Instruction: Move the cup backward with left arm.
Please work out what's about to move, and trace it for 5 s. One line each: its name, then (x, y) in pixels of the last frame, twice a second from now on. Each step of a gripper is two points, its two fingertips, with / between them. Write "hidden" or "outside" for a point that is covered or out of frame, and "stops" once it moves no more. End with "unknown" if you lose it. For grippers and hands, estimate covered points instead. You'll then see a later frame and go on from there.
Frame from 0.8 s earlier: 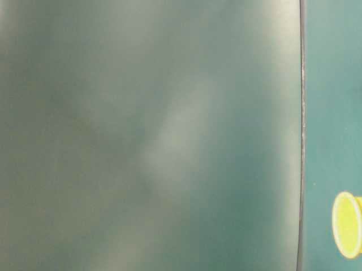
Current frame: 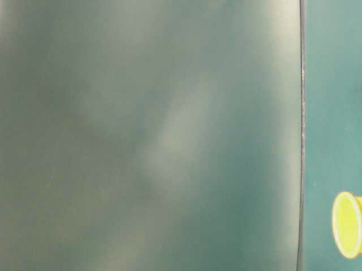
yellow plastic cup: (351, 225) (351, 225) (351, 225) (351, 225) (351, 219) (351, 205) (347, 201) (343, 197) (332, 191) (310, 186) (295, 188)
black and white gripper: outside outside outside (344, 261)/(361, 270) (354, 235)/(361, 242) (349, 204)/(361, 215) (344, 198)/(361, 202) (339, 191)/(361, 189) (330, 183)/(351, 178) (311, 175)/(325, 171) (297, 176)/(305, 173)

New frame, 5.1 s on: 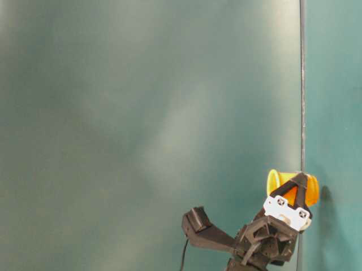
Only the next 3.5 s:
yellow plastic cup: (293, 189) (290, 189) (287, 189) stops
black and white gripper: (295, 176)/(303, 174) (292, 176)/(299, 174) (290, 175)/(296, 175) stops

